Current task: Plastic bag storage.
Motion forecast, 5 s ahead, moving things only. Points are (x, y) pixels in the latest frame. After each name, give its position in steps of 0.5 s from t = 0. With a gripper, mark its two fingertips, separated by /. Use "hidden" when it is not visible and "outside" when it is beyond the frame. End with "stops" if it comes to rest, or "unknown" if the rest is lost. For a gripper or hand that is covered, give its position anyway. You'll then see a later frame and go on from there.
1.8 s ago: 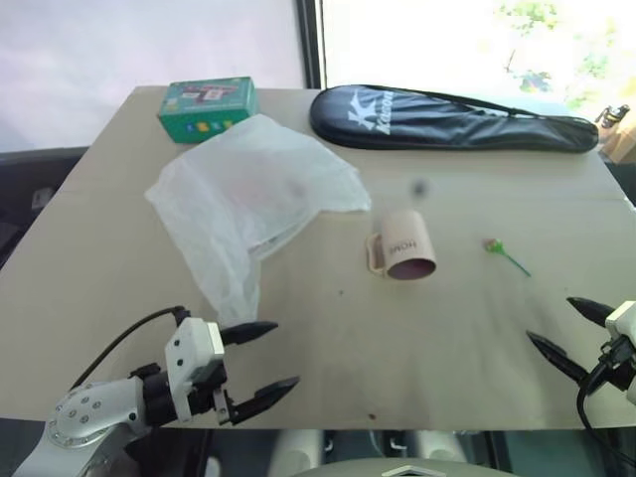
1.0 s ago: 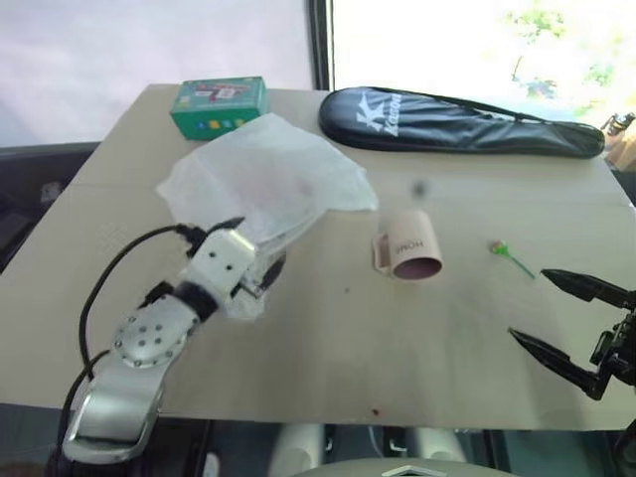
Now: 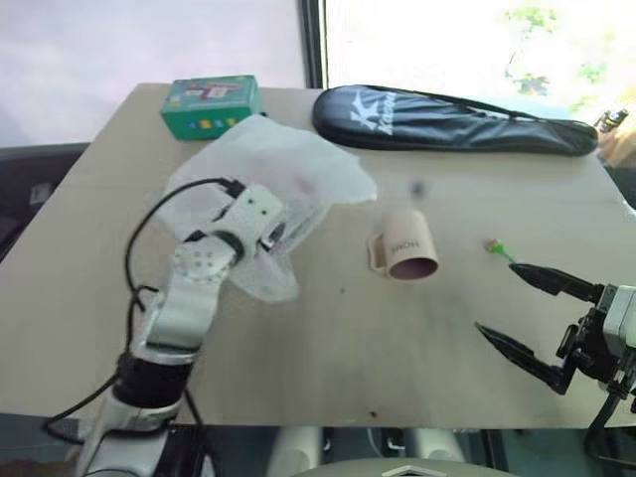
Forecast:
white plastic bag: (263, 194) (262, 205) (262, 197) (276, 189) (291, 187) (297, 194) (294, 201) (291, 208) (296, 206) stops
pink HOME mug: (406, 245) (409, 245) (411, 245) (409, 244) (385, 241) (348, 223) (343, 199) hidden hidden hidden hidden
lollipop with green stick: (505, 254) (508, 256) (509, 256) (509, 256) (507, 255) (504, 254) (498, 252) (501, 253) hidden (503, 253) (481, 245)
left gripper: (258, 203)/(284, 222) (257, 220)/(287, 249) (238, 214)/(274, 234) (261, 189)/(280, 199) (293, 174)/(299, 179) (315, 191)/(322, 194) (320, 209)/(327, 213) (319, 204)/(324, 208) (319, 191)/(324, 195) stops
right gripper: (509, 265)/(475, 323) (503, 261)/(470, 320) (486, 254)/(453, 308) (459, 239)/(433, 280) (414, 226)/(399, 253) (366, 210)/(359, 228) (345, 189)/(336, 205) (359, 177)/(332, 197) (442, 191)/(402, 217) (496, 233)/(476, 247) (470, 237)/(463, 243)

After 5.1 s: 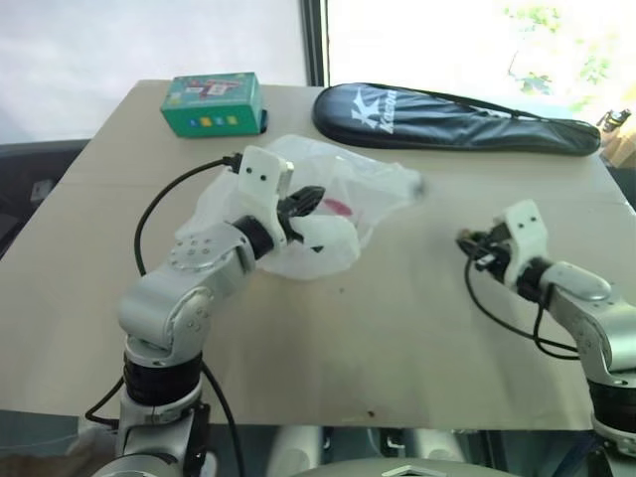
lollipop with green stick: (475, 243) hidden hidden hidden hidden (316, 204) hidden hidden hidden hidden hidden
left gripper: (320, 187)/(326, 191) (315, 191)/(320, 195) (311, 193)/(317, 197) (316, 186)/(322, 191) (311, 195)/(320, 207) (286, 180)/(305, 197) (292, 180)/(325, 195) (306, 182)/(327, 192) (286, 169)/(309, 177) (268, 140)/(306, 150) (266, 127)/(308, 138)
right gripper: (463, 236)/(457, 241) (413, 206)/(393, 226) (386, 176)/(353, 211) (398, 165)/(384, 181) (403, 163)/(397, 171) (399, 165)/(393, 173) (404, 162)/(397, 170) (408, 153)/(400, 161) (414, 147)/(406, 155) (379, 168)/(368, 178) (341, 183)/(320, 206)

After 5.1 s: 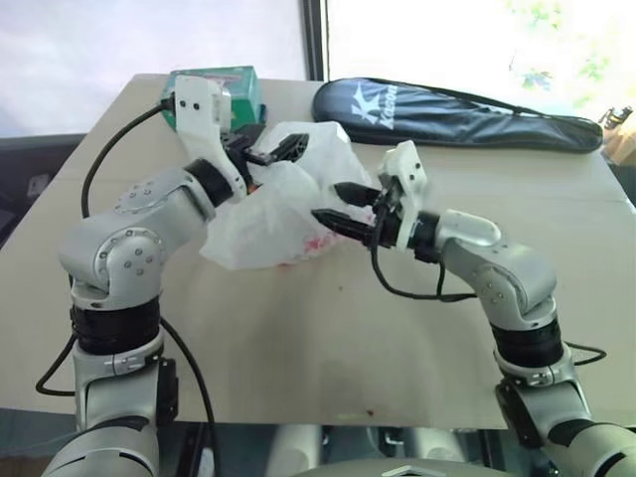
white plastic bag: (290, 199) (296, 197) (312, 196) (313, 196) (313, 197) (311, 196) (308, 196) stops
left gripper: (265, 124)/(309, 136) (269, 125)/(313, 137) (274, 128)/(317, 137) (277, 131)/(320, 142) (267, 131)/(312, 143) (249, 133)/(295, 139) (246, 131)/(295, 133) (243, 129)/(295, 127) (243, 129)/(297, 126) (247, 129)/(299, 125) (257, 128)/(303, 125)
right gripper: (333, 186)/(310, 212) (363, 160)/(341, 185) (429, 128)/(389, 169) (356, 163)/(334, 184) (305, 179)/(298, 187) (316, 172)/(309, 182) (324, 168)/(308, 186) (331, 165)/(307, 190) (317, 179)/(297, 201) (309, 187)/(299, 196) (314, 186)/(305, 195)

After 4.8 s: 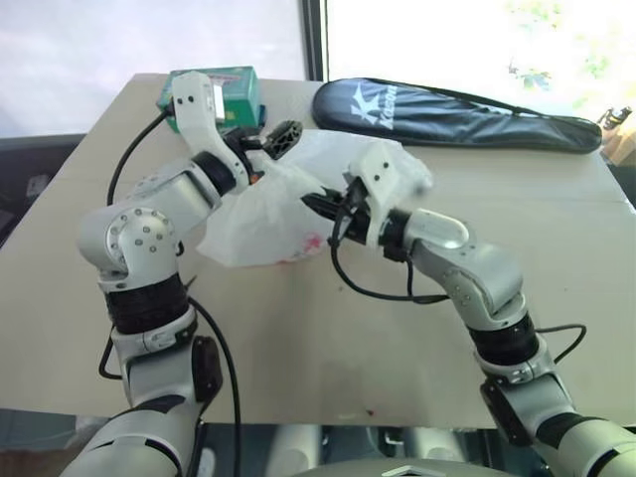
white plastic bag: (304, 197) (304, 196) (303, 193) (300, 191) (304, 191) (304, 194) (300, 186) (304, 196) (320, 225) (328, 235) (336, 244)
left gripper: (251, 128)/(302, 124) (264, 128)/(304, 127) (249, 111)/(290, 103) (235, 99)/(275, 91) (256, 128)/(277, 129) (246, 115)/(260, 119) (225, 106)/(239, 112) (218, 106)/(231, 112) (246, 151)/(259, 162) (282, 175)/(285, 209) (318, 199)/(312, 256)
right gripper: (310, 189)/(300, 198) (321, 182)/(313, 192) (324, 187)/(315, 197) (325, 190)/(315, 199) (329, 159)/(325, 169) (329, 191)/(320, 204) (339, 177)/(327, 190) (340, 173)/(328, 183) (348, 196)/(322, 220) (408, 200)/(382, 225) (468, 204)/(442, 229)

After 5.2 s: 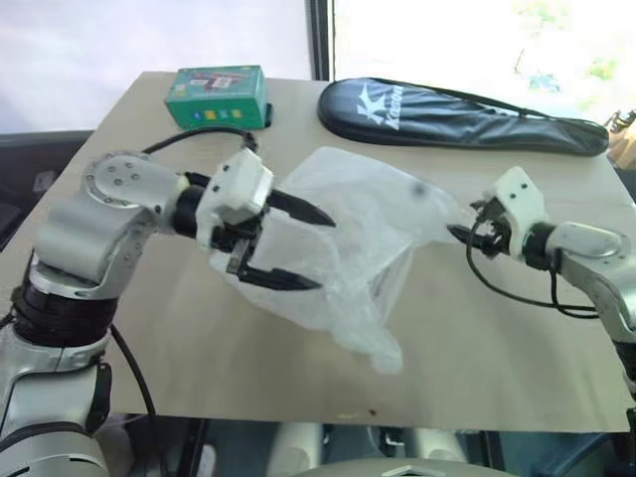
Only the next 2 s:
white plastic bag: (338, 245) (342, 243) (338, 217) (388, 102) (401, 164)
left gripper: (336, 225)/(323, 286) (395, 274)/(358, 332) (376, 202)/(376, 207) (296, 34)/(303, 34) (319, 124)/(325, 126)
right gripper: (469, 205)/(446, 227) (447, 215)/(440, 222) (447, 193)/(441, 197) (535, 32)/(527, 33) (489, 155)/(480, 160)

